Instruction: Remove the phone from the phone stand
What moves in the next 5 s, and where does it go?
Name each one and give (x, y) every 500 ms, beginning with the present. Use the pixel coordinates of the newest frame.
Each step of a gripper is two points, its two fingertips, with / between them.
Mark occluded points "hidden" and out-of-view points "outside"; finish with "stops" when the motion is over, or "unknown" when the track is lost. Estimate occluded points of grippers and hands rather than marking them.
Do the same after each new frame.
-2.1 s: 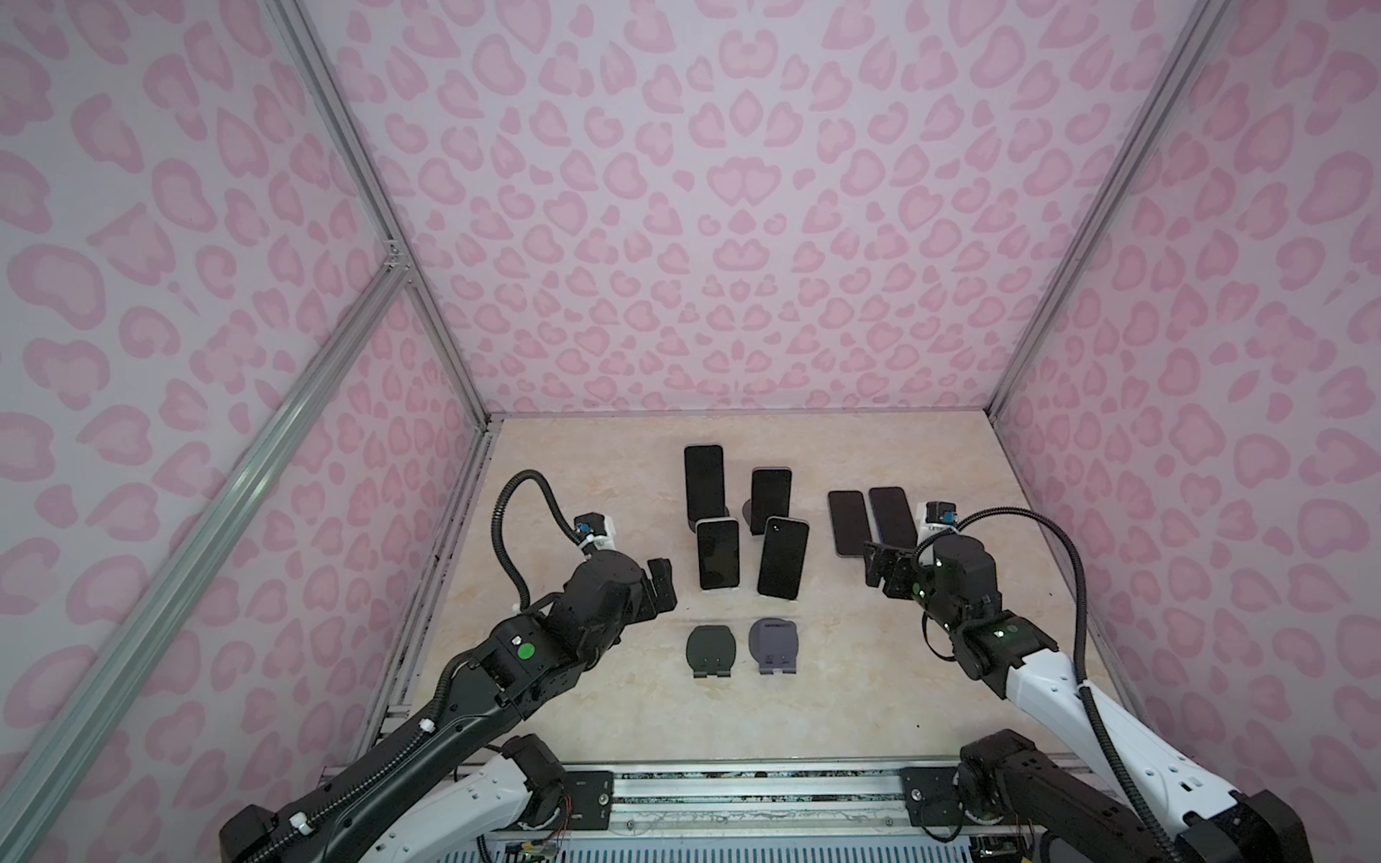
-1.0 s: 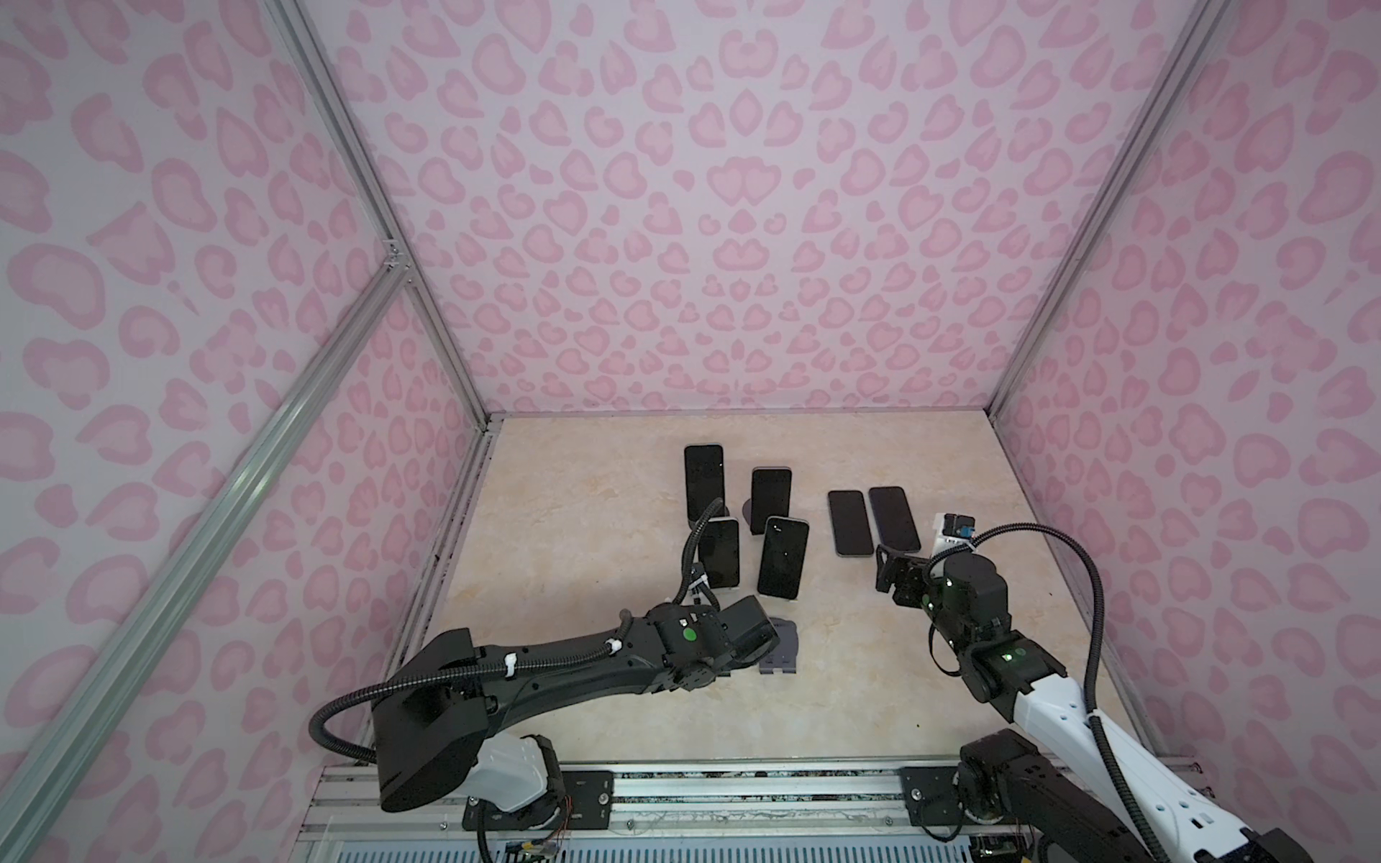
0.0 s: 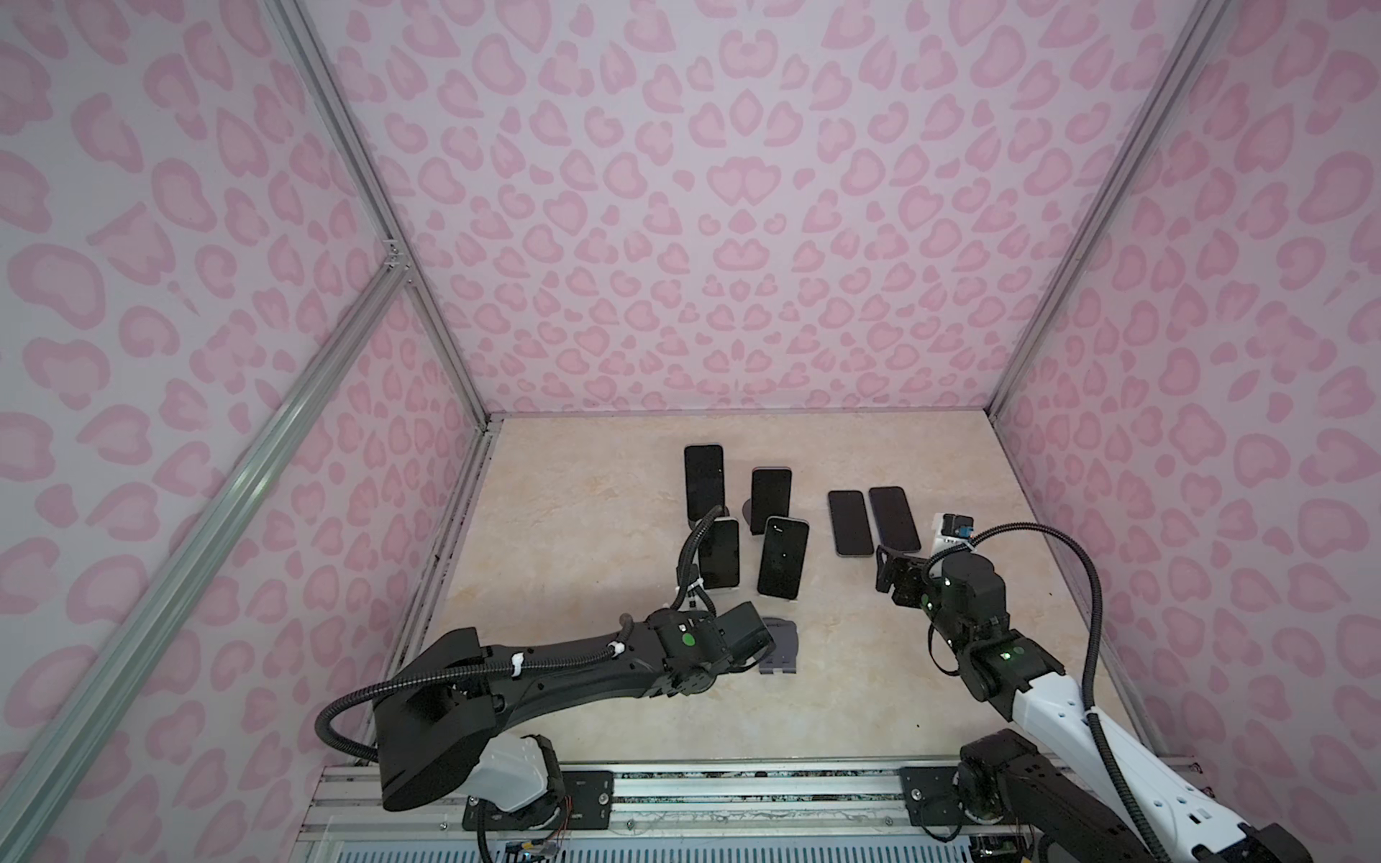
robot's left gripper: (675, 640)/(727, 633) (666, 649)/(717, 636) (669, 652)/(720, 633) (669, 648)/(707, 632) (659, 639)/(694, 625) (594, 543)/(629, 528) (579, 494)/(610, 484) (581, 495)/(610, 485) (574, 498)/(616, 483) (600, 520)/(656, 506) (710, 621)/(770, 616)

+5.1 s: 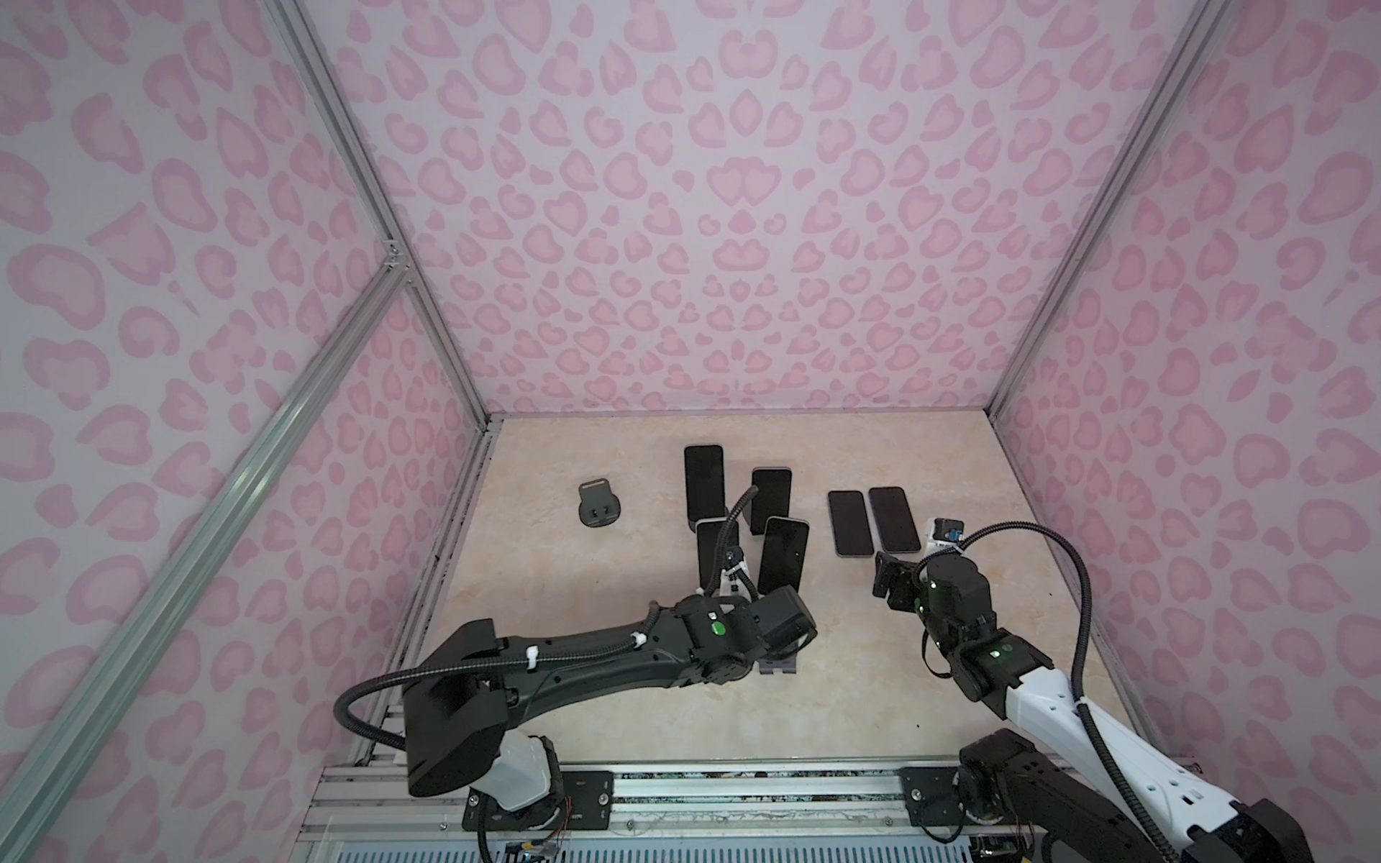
purple-gray phone stand: (773, 643) hidden hidden hidden hidden (662, 574) (626, 516) (631, 495) stops
robot's left gripper: (721, 624)/(782, 617) (748, 638)/(806, 634) (752, 641)/(799, 642) (759, 635)/(794, 640) (706, 627)/(744, 632) (638, 585)/(679, 584) (583, 535)/(624, 528) (597, 496)/(632, 488) (626, 479)/(657, 473) (630, 488)/(659, 482) (624, 491)/(664, 482)

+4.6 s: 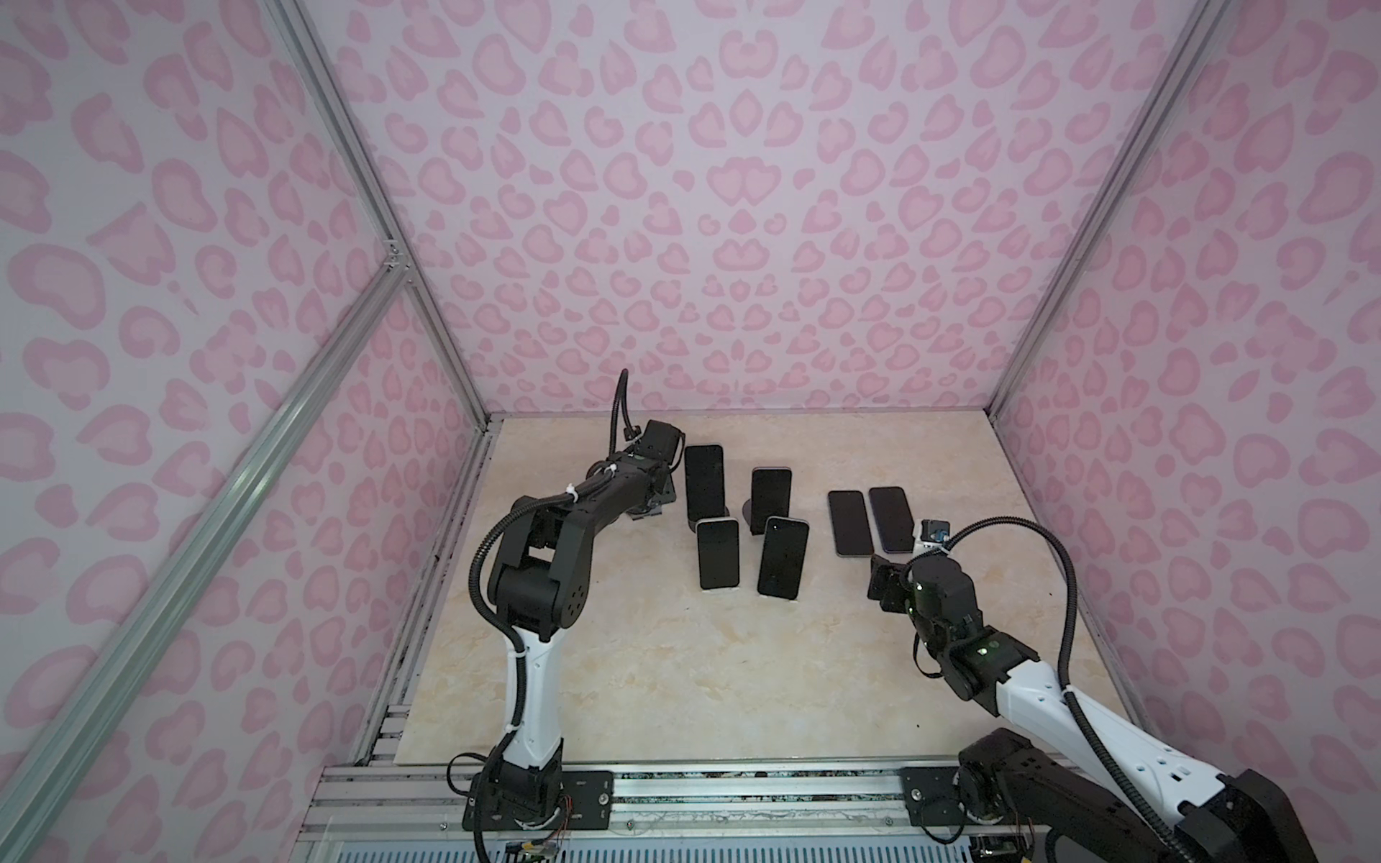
robot's left gripper: (630, 495)/(659, 489) (619, 475)/(663, 465) (590, 460)/(642, 446) (586, 465)/(636, 441) (595, 461)/(643, 443) (610, 465)/(663, 450) (619, 467)/(670, 454) (623, 467)/(674, 454) (628, 469)/(678, 457) stops
robot's right gripper: (873, 558)/(922, 563) (876, 555)/(927, 561) (871, 565)/(923, 572) (881, 536)/(931, 552) (791, 533)/(848, 538) (762, 519)/(820, 522) (769, 517)/(825, 524) (763, 519)/(815, 525) (764, 523)/(811, 531) (764, 531)/(805, 537) (761, 532)/(801, 536)

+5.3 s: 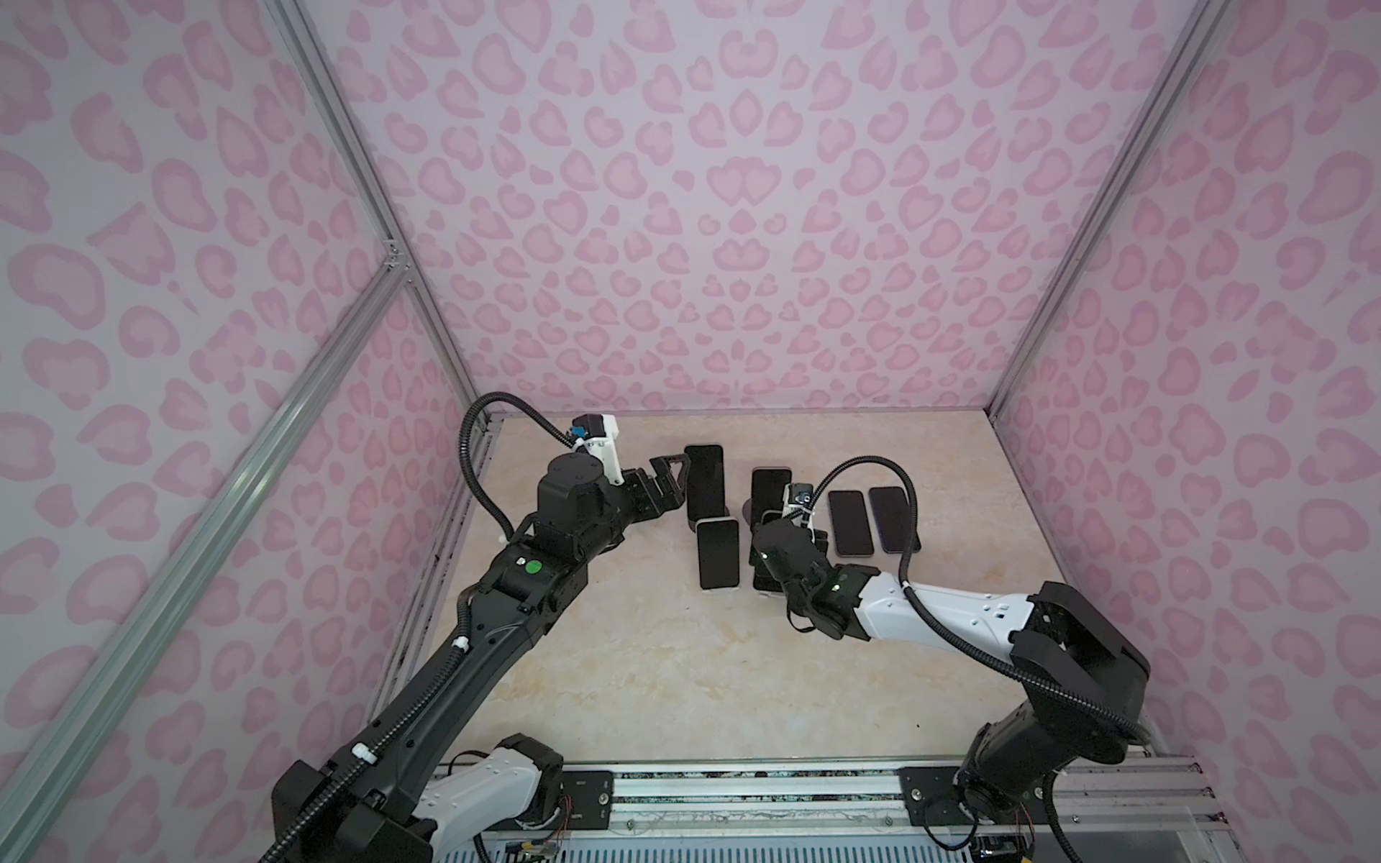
black phone: (777, 550) (798, 542) (880, 576) (877, 594) (871, 608) (870, 612) (870, 608) (870, 611) (870, 617) stops
robot's left gripper: (639, 471)/(687, 459) (641, 473)/(689, 459) (676, 480)/(721, 469) (685, 482)/(729, 474) (683, 480)/(727, 471) (681, 479)/(725, 471) (679, 478)/(724, 470) (678, 478)/(723, 469) (677, 477)/(721, 469) (666, 472)/(712, 464) (663, 473)/(709, 464)
robot's right gripper: (758, 527)/(798, 529) (781, 516)/(822, 514) (858, 550)/(900, 549) (851, 573)/(890, 573) (839, 581)/(877, 580) (841, 591)/(878, 591) (841, 587)/(878, 587) (840, 590)/(877, 590) (842, 596)/(881, 597) stops

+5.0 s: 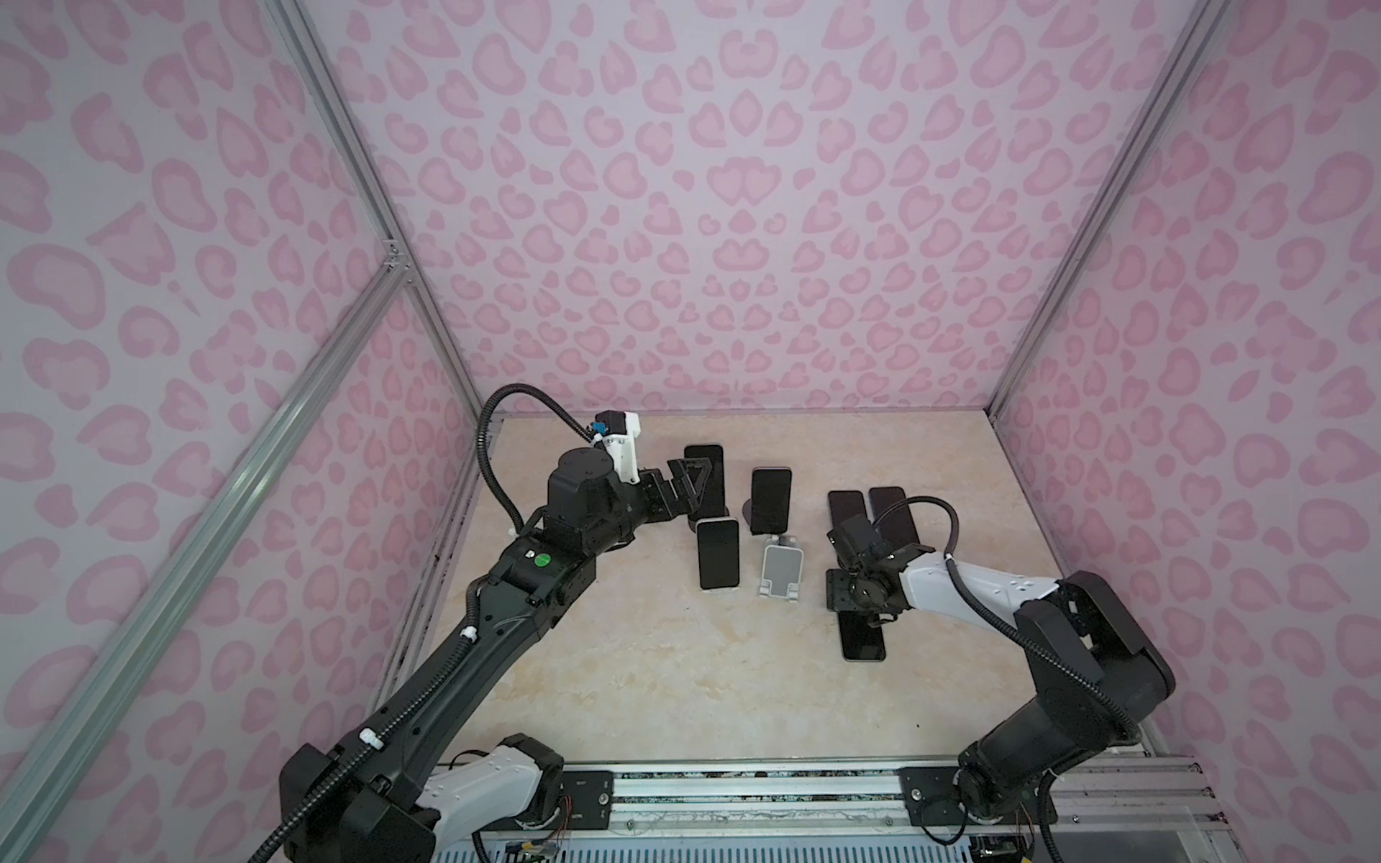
robot's left gripper: (663, 473)/(709, 464) (662, 473)/(709, 464) (663, 474)/(710, 465) (662, 474)/(710, 465) (613, 475)/(665, 455) (575, 488)/(624, 455) (576, 493)/(622, 458) (584, 492)/(628, 457) (590, 492)/(634, 458) stops
robot's right gripper: (834, 602)/(875, 603) (837, 600)/(875, 599) (839, 592)/(876, 591) (849, 580)/(897, 580) (827, 558)/(880, 554) (833, 533)/(882, 534) (796, 529)/(843, 527) (719, 532)/(776, 523) (685, 529)/(741, 520) stops

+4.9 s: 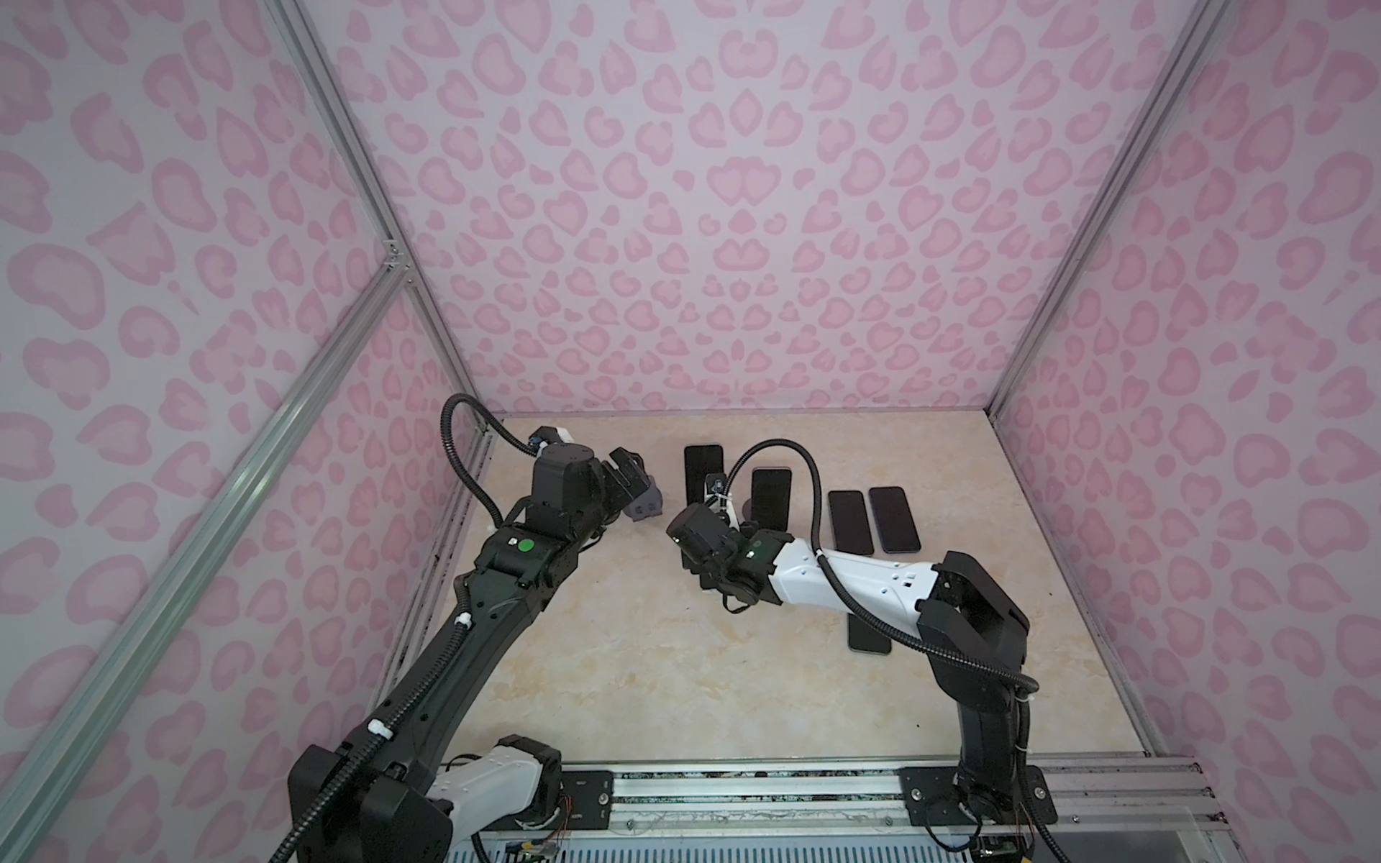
black phone with light edge: (719, 552) (718, 551) (717, 549) (759, 549) (838, 553) (918, 571) (929, 594) (927, 610) (921, 616) (917, 609) (911, 595)
robot's left gripper: (596, 490)/(639, 458) (598, 488)/(640, 456) (602, 485)/(644, 453) (608, 484)/(651, 454) (627, 483)/(671, 456) stops
robot's right gripper: (692, 534)/(736, 530) (694, 534)/(734, 529) (693, 533)/(734, 526) (703, 525)/(745, 515) (826, 535)/(872, 527) (899, 542)/(946, 539) (907, 565)/(952, 563) (906, 580)/(948, 578) (895, 587)/(936, 587) (891, 581)/(929, 583) (886, 573)/(926, 575)

